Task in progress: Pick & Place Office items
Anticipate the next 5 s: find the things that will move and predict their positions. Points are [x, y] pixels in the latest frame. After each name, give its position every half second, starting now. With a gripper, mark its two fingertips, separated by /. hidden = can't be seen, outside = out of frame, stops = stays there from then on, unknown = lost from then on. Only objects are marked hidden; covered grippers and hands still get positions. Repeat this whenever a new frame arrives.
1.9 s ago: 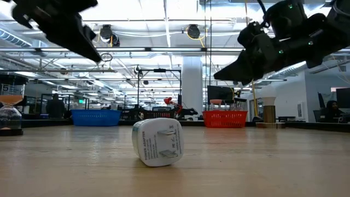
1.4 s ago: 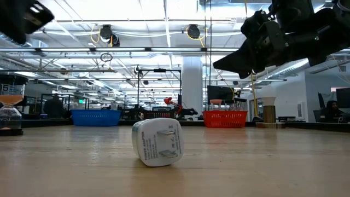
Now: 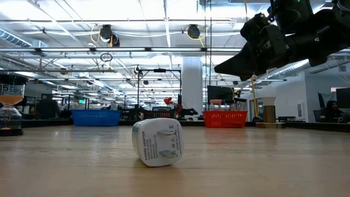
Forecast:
flat white box: hidden hidden [25, 137] [25, 137] [27, 137] [70, 102] [131, 83] [153, 97] hidden hidden hidden
robot's left gripper: outside outside [11, 91]/[7, 92] [31, 111]/[3, 115] [20, 148]/[4, 154] [73, 99]/[72, 100] [133, 85]/[138, 84] [152, 101]/[158, 98] [158, 113]/[164, 110] [155, 113]/[164, 110] [152, 99]/[159, 97]

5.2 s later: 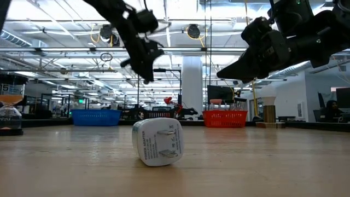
hourglass with orange sand: [10, 106] [10, 106] [10, 106] [10, 106] [10, 106] [10, 106] [10, 106] [11, 103] [13, 100] [76, 104] [139, 108]
robot's left gripper: [151, 82]/[153, 82] [155, 62]/[155, 62] [155, 45]/[155, 45] [149, 32]/[149, 31] [90, 39]/[90, 39] [33, 64]/[31, 55] [3, 74]/outside [2, 94]/outside [7, 92]/[5, 93] [138, 62]/[142, 58] [173, 101]/[175, 102]
robot's right gripper: [217, 73]/[217, 73] [218, 71]/[218, 71] [216, 64]/[216, 64] [208, 73]/[208, 73] [208, 75]/[208, 75] [208, 77]/[208, 77] stops

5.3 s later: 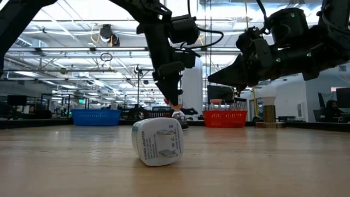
hourglass with orange sand: [177, 110] [178, 111] [179, 111] [179, 111] [179, 111] [179, 111] [190, 96] [208, 81] [222, 98] [222, 103] [223, 107]
robot's left gripper: [173, 105]/[176, 106] [163, 86]/[164, 88] [141, 91]/[141, 91] [130, 82]/[131, 82] [130, 83]/[130, 82] [130, 84]/[130, 84] [129, 87]/[129, 87] stops
robot's right gripper: [209, 79]/[209, 79] [209, 82]/[209, 82] [202, 103]/[204, 104] [187, 77]/[195, 80] [179, 91]/[187, 93] [173, 100]/[181, 100] [177, 97]/[181, 97] [204, 71]/[211, 72] [216, 88]/[224, 88] [217, 95]/[224, 95] [217, 97]/[225, 97]

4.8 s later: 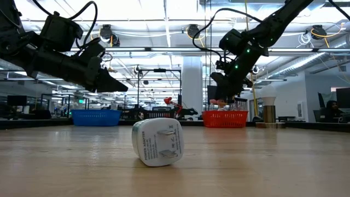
green and white power adapter: [158, 142] [158, 142] [158, 142] [158, 142] [158, 142] [158, 142] [162, 141] [179, 138] [189, 136] [181, 138] [181, 138]
robot's left gripper: [128, 89]/[129, 89] [128, 89]/[129, 89] [128, 89]/[129, 89] [128, 87]/[128, 87] [136, 68]/[135, 68] [149, 71]/[132, 65] [176, 122]/[120, 136] [170, 129]/[152, 134] [175, 130]/[162, 132] [179, 131]/[153, 132] [180, 126]/[171, 118]
robot's right gripper: [217, 97]/[224, 96] [218, 99]/[226, 99] [215, 96]/[225, 95] [224, 71]/[227, 71] [228, 82]/[228, 82] [223, 82]/[223, 82] [222, 84]/[222, 84] [222, 84]/[222, 84] [222, 82]/[222, 83] stops

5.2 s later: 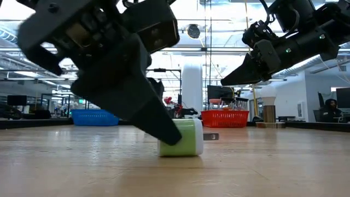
green and white power adapter: [182, 137] [194, 124] [194, 81] [191, 56] [189, 50] [184, 53] [164, 95] [159, 115] [159, 121] [160, 123] [160, 124]
robot's left gripper: [181, 140]/[175, 137] [182, 140]/[178, 141] [198, 75]/[192, 64] [190, 66]/[184, 52] [190, 61]/[183, 47] [170, 87]/[162, 65] [123, 81]/[123, 77] [124, 80]/[124, 79] [123, 82]/[123, 82] [122, 85]/[122, 84] [128, 97]/[128, 97]
robot's right gripper: [222, 81]/[222, 82] [222, 81]/[222, 82] [226, 58]/[222, 60] [207, 56]/[193, 48] [189, 59]/[181, 53] [185, 49]/[181, 47] [170, 97]/[172, 97] [164, 125]/[166, 123] [167, 129]/[169, 127] [161, 125]/[165, 122] [177, 92]/[178, 91]

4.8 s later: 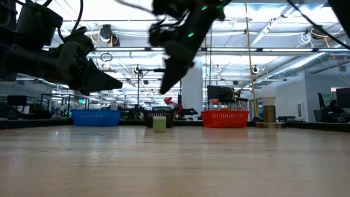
green and white power adapter: [160, 124] [160, 124] [160, 124] [157, 124] [143, 124] [130, 123] [124, 123] [123, 123] [123, 119] [123, 98] [115, 97]
robot's left gripper: [122, 85]/[122, 84] [147, 94]/[148, 93] [157, 96]/[161, 94] [164, 117]/[168, 122] [166, 117]/[167, 119] [143, 74]/[143, 74] [129, 108]/[136, 107] [125, 122]/[135, 126] [124, 124]/[127, 127] [128, 94]/[133, 94] [116, 93]/[121, 92]
robot's right gripper: [163, 95]/[166, 94] [206, 92]/[206, 92] [227, 78]/[227, 78] [227, 78]/[227, 78] [227, 78]/[227, 78] [228, 80]/[228, 80] [228, 79]/[228, 79] [228, 79]/[228, 79] [228, 80]/[228, 80] [228, 80]/[228, 80] [227, 77]/[227, 77]

